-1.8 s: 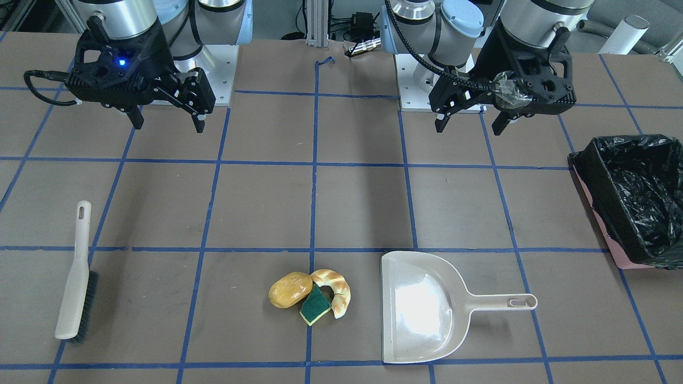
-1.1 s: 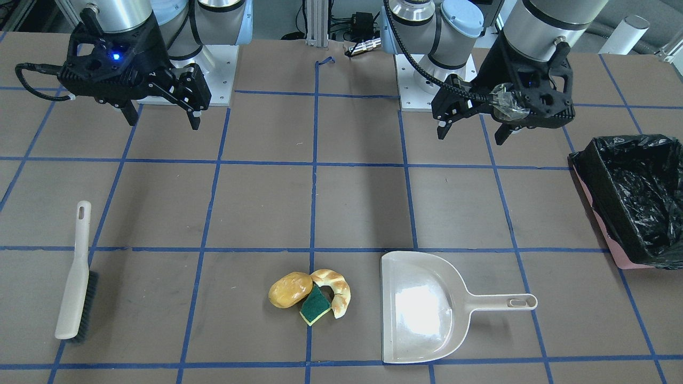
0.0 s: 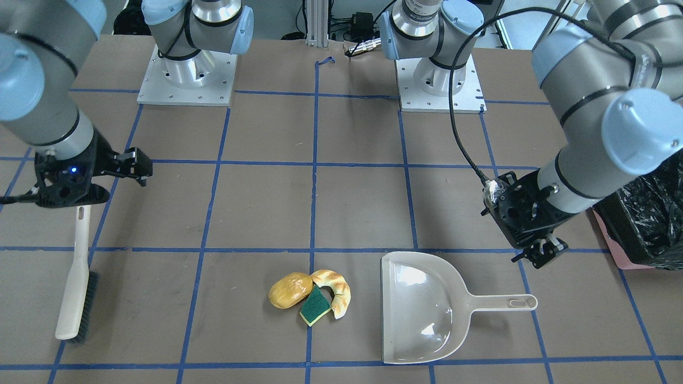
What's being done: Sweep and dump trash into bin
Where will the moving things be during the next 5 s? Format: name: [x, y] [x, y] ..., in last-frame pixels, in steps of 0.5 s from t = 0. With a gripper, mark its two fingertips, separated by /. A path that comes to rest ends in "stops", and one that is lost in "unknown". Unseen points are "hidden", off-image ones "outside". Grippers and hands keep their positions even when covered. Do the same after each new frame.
white hand brush: [77, 279] [77, 279] [77, 279] [77, 278] [79, 277] [80, 275] [121, 269] [173, 262] [223, 256] [236, 260] [258, 265]
robot's left gripper: [512, 260]/[485, 218] [515, 297]/[505, 253] [513, 317]/[504, 273] [512, 328]/[503, 286] [508, 325]/[501, 291] [509, 324]/[501, 291] [509, 325]/[501, 294] [505, 318]/[501, 302] [504, 312]/[503, 307] stops
robot's right gripper: [138, 184]/[88, 190] [101, 220]/[53, 228] [100, 222]/[56, 230] [102, 216]/[64, 223] [95, 218]/[75, 222] [89, 217]/[75, 219] [127, 200]/[114, 200] [199, 190]/[186, 188] [249, 190]/[237, 187] [267, 195]/[255, 192] [284, 202]/[273, 200]

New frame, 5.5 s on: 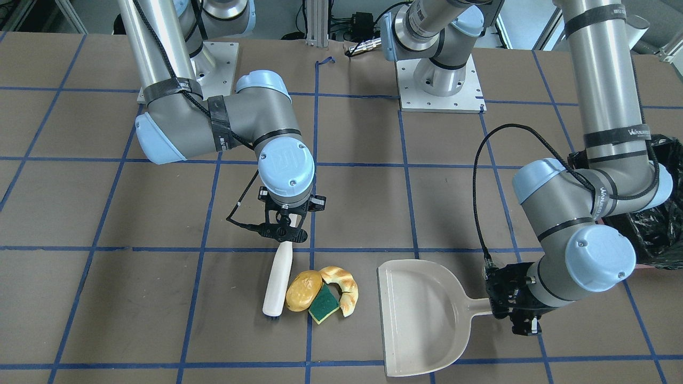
white hand brush: [280, 271] [299, 273] [317, 275] [347, 277] [380, 279] [376, 281] [294, 284] [213, 287] [147, 289] [80, 291] [64, 285]
golden oval bread roll: [303, 290] [321, 294] [338, 297] [368, 310] [401, 326] [422, 336] [419, 336] [415, 336] [415, 337] [415, 339] [422, 344]
curved croissant: [341, 287] [355, 284] [368, 281] [388, 282] [410, 284] [423, 285] [417, 286] [412, 287] [412, 288] [413, 289] [417, 293]
green and yellow sponge: [323, 305] [342, 307] [361, 308] [388, 309] [417, 309] [435, 309] [432, 309] [429, 309] [429, 310] [430, 311] [435, 315]
robot's left gripper: [501, 311]/[500, 307] [501, 311]/[500, 307] [500, 311]/[499, 307] [500, 311]/[499, 307] [500, 311]/[499, 307] [497, 311]/[496, 307] [493, 311]/[492, 307] [489, 312]/[488, 308] [487, 314]/[486, 310] [491, 315]/[490, 311] [493, 314]/[492, 310]
robot's right gripper: [298, 206]/[287, 204] [314, 210]/[303, 208] [341, 212]/[330, 210] [372, 214]/[361, 212] [391, 217]/[380, 216] [402, 218]/[391, 218] [349, 211]/[337, 210] [229, 215]/[216, 214] [107, 221]/[93, 221] [77, 228]/[63, 228] [88, 216]/[75, 216]

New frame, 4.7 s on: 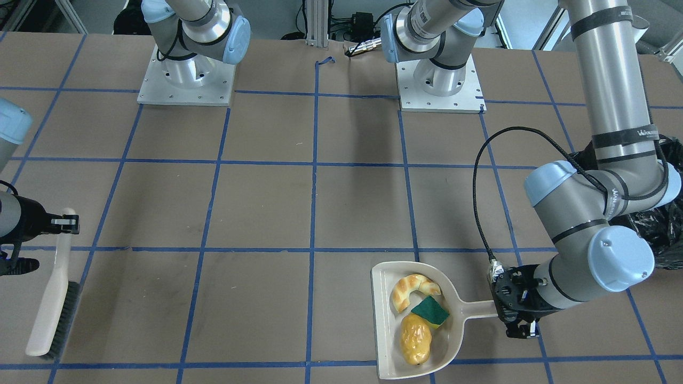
white hand brush: [57, 291] [68, 281] [79, 272] stops
white dustpan: [426, 318] [433, 322] [444, 323] [501, 297] [559, 270] [607, 241] [635, 208] [663, 175] [674, 169] [682, 168] [682, 167]
golden oval bread roll: [415, 339] [426, 347] [440, 352] [500, 322] [559, 293] [610, 261] [641, 225] [672, 189] hidden hidden hidden
curved croissant: [413, 289] [419, 295] [428, 298] [480, 268] [532, 239] [578, 210] [611, 181] [645, 152] [665, 148] [682, 148] hidden
green and yellow sponge: [430, 311] [438, 316] [449, 319] [506, 289] [563, 259] [612, 228] [642, 196] [672, 164] hidden hidden hidden
robot's left gripper: [493, 315]/[492, 311] [495, 314]/[493, 310] [503, 315]/[501, 310] [539, 302]/[537, 297] [620, 258]/[617, 254] [680, 217]/[677, 213] outside outside outside outside outside
robot's right gripper: [81, 224]/[68, 224] [92, 213]/[79, 213] [96, 212]/[84, 212] [104, 214]/[82, 214] [100, 215]/[62, 216] [56, 182]/[1, 181] [95, 136]/[34, 132] [161, 122]/[100, 116] [175, 131]/[116, 125] [176, 138]/[117, 132] [174, 129]/[114, 124]

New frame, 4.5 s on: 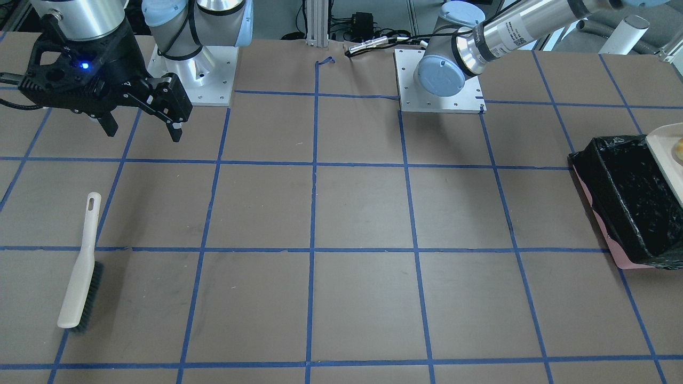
white dustpan: [682, 167] [682, 167] [682, 167] [682, 165] [682, 163] [682, 161] [682, 158] [682, 155] [682, 154] [673, 160] [623, 189]
curved croissant: [682, 148] hidden hidden hidden hidden [629, 171] stops
green and yellow sponge: hidden hidden hidden hidden hidden [680, 175] [664, 174] [645, 179] [630, 189] stops

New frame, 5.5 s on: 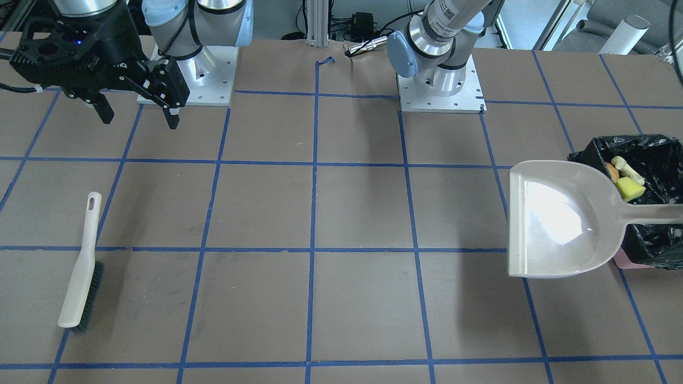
white dustpan: [573, 218] [490, 272] [453, 292] [444, 292] [442, 293] [442, 294] [443, 295] [436, 299] [434, 303] stops
robot's left gripper: [659, 230]/[658, 226] [554, 283]/[553, 278] [512, 299]/[511, 295] [505, 296]/[505, 292] [508, 295]/[508, 290] [507, 296]/[506, 292] [508, 297]/[507, 292] [498, 302]/[497, 298] [498, 310]/[495, 290] [507, 307]/[497, 274] [501, 249]/[480, 214]

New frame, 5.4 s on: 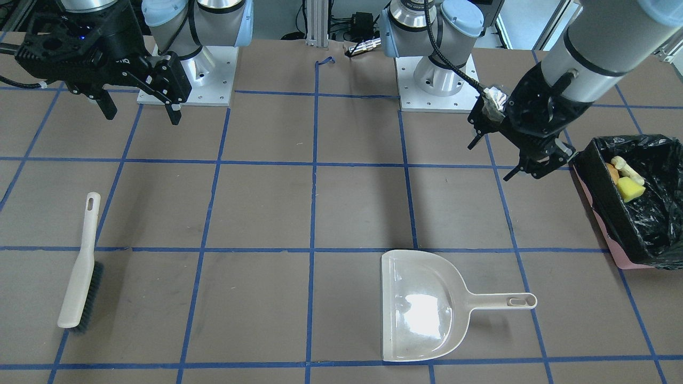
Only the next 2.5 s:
robot's left gripper: [503, 180]/[471, 150] [515, 133]/[472, 117] [516, 120]/[471, 108] [512, 127]/[466, 115] [513, 124]/[462, 118] [513, 121]/[462, 115]

